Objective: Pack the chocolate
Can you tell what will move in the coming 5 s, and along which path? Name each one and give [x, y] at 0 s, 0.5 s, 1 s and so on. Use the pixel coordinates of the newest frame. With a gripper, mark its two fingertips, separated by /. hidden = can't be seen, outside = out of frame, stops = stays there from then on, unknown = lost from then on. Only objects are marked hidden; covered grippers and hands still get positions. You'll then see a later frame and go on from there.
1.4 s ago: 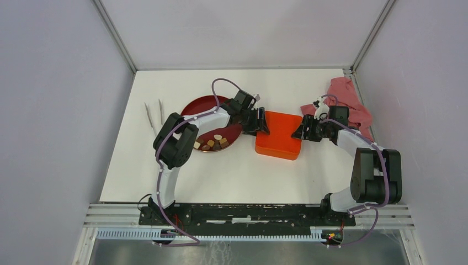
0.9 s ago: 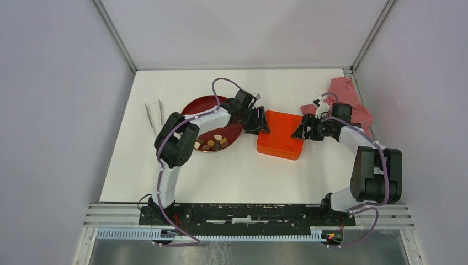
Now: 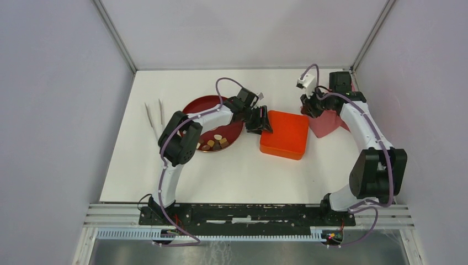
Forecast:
robot's left gripper: [263, 134]/[272, 132] [264, 134]/[273, 133] [264, 135]/[273, 133] [265, 135]/[274, 134] [265, 136]/[274, 135] [262, 136]/[270, 134] [253, 137]/[253, 137] [265, 153]/[265, 153] [236, 118]/[250, 121] [204, 60]/[223, 60] [193, 57]/[212, 57]
robot's right gripper: [302, 111]/[304, 109] [301, 128]/[302, 126] [298, 137]/[299, 135] [299, 143]/[299, 141] [278, 121]/[279, 120] [287, 98]/[290, 94] [317, 143]/[317, 143] [302, 124]/[302, 124] [316, 93]/[330, 79] [338, 52]/[367, 41] [342, 51]/[371, 45]

